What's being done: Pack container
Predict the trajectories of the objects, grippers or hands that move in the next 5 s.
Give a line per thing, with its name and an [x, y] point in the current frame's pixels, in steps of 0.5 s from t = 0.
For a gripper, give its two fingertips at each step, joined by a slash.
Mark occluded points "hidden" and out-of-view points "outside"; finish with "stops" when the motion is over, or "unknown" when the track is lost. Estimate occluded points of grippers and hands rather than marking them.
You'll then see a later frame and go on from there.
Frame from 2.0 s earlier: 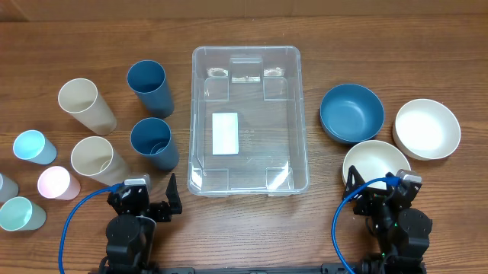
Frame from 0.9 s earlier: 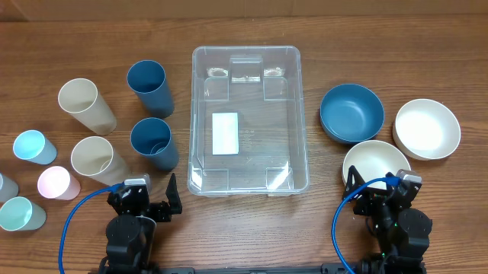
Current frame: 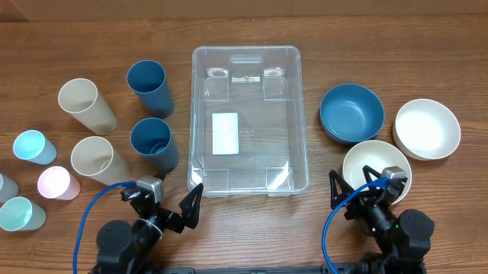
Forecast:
cream bowl: [426, 129] [426, 129] [426, 129] [426, 129] [426, 129] [438, 125] [373, 106] [248, 91] [241, 97] [237, 100] [237, 100]
cream bowl: [377, 173] [377, 173] [377, 173] [377, 173] [377, 173] [377, 173] [377, 173] [377, 173] [377, 173] [377, 173] [386, 162]
blue bowl: [352, 113] [352, 113] [352, 113] [352, 113] [352, 113] [352, 113] [352, 113] [352, 113] [352, 113] [352, 113] [347, 105]
robot's left gripper: [165, 173]/[200, 183] [88, 181]/[143, 190] outside/[52, 60] outside/[16, 77] outside/[30, 91] stops
robot's right gripper: [331, 171]/[363, 168] [356, 145]/[388, 143] [405, 96]/[433, 122] [427, 104]/[452, 137] [447, 127]/[461, 163] [435, 153]/[437, 159] [415, 95]/[415, 95] [265, 89]/[265, 89] [257, 80]/[275, 78] [442, 124]/[460, 159] [395, 179]/[400, 189]

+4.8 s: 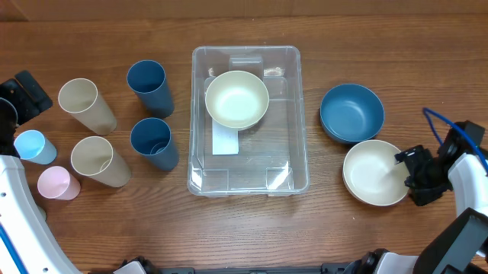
cream bowl: [377, 173] [400, 145] [337, 126] [274, 108] [236, 97] stops
blue bowl: [352, 113] [341, 91] [341, 91] [341, 91] [341, 91] [342, 88] [263, 76] [237, 95] stops
robot's left gripper: outside/[31, 91] outside/[31, 91] outside/[31, 91] outside/[31, 91] outside/[31, 91] outside/[31, 91] outside/[32, 91] outside/[32, 91] outside/[32, 91] outside/[39, 87] [16, 174]/[39, 129]
robot's right gripper: [397, 165]/[411, 195] [411, 176]/[411, 177] [296, 85]/[296, 85] [259, 78]/[275, 78] [370, 74]/[393, 90] [363, 107]/[363, 107] [306, 67]/[306, 67] [256, 79]/[285, 82] [442, 41]/[477, 78] [465, 45]/outside [465, 45]/outside

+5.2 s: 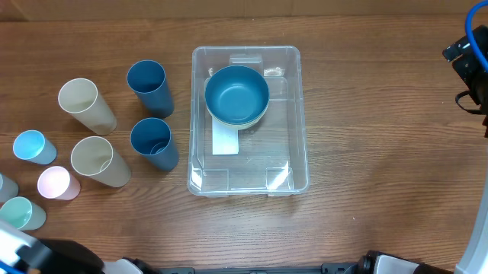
small grey cup: [0, 187] [0, 188] [0, 190] hidden [282, 116] [282, 123] stops
small light blue cup: [34, 147] [34, 147] [34, 147] [34, 147] [34, 147] [34, 147] [34, 147] [34, 147] [34, 147] [105, 110] [194, 65]
robot's left gripper: outside outside outside [51, 60]/[51, 60] [275, 120]/[275, 120] [265, 118]/[273, 120] [124, 47]/[148, 41] [7, 186]/[19, 164] [11, 170]/[23, 151] [25, 155]/[25, 155] [157, 51]/[157, 51]

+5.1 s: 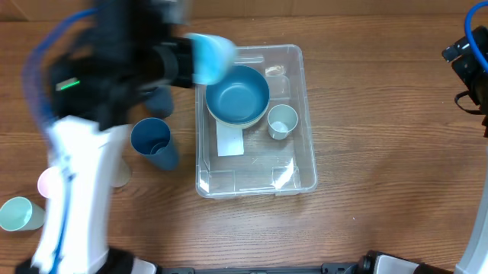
small light blue cup: [206, 59] [284, 108] [284, 119] stops
small mint green cup: [22, 214] [22, 214] [22, 214] [22, 214] [22, 214] [22, 214] [22, 214] hidden hidden [282, 115] [284, 115]
robot's left gripper: [198, 54]/[198, 54] [270, 105]/[273, 106] [174, 52]/[198, 52] [10, 197]/[38, 164] [55, 216]/[67, 193] [12, 244]/[16, 213] [17, 245]/[21, 222] outside [246, 80]/[246, 80] [257, 96]/[272, 102] outside/[14, 145]

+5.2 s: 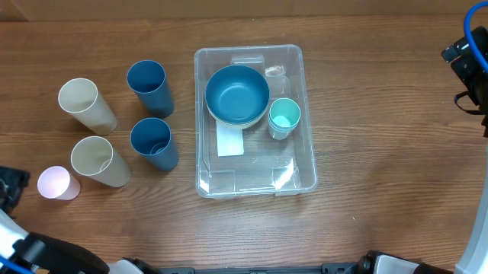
small pink cup: [59, 183] [63, 186] [66, 89] [139, 97] [212, 105] [285, 113] stops
tall beige cup: [87, 106] [87, 106] [87, 106] [87, 106] [87, 106] [87, 106] [88, 106] [89, 107] [70, 89] [175, 106] [262, 133]
robot's left gripper: [13, 217]/[25, 188] [64, 202]/[64, 202] [65, 86]/[65, 86] [271, 99]/[273, 99] [173, 63]/[206, 68] [12, 141]/[44, 114] [55, 132]/[75, 115] [35, 120]/[59, 101] [67, 121]/[68, 121] [172, 79]/[172, 79] [251, 128]/[251, 128]

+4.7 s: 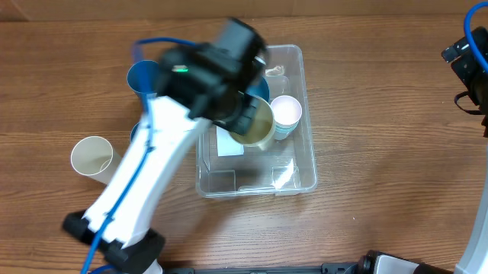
tall beige cup: [251, 123] [269, 140] [269, 140] [269, 140] [269, 141] [269, 144] [269, 147] [270, 148] stops
tall beige cup: [100, 161] [100, 161] [100, 161] [95, 154] [99, 124] [170, 132] [241, 140] [271, 144] stops
tall dark blue cup: [150, 88] [150, 88] [150, 88] [150, 88] [150, 88] [150, 88] [150, 88] [150, 88] [137, 56] [221, 107] [239, 162]
robot's left gripper: [234, 116]/[234, 116] [250, 129]/[258, 133] [89, 104]/[128, 94] [85, 183]/[95, 175] [132, 96]/[133, 96] [259, 118]/[259, 118] [195, 98]/[230, 106] [118, 90]/[138, 83] [112, 69]/[112, 69] [200, 104]/[201, 104] [214, 148]/[217, 149]

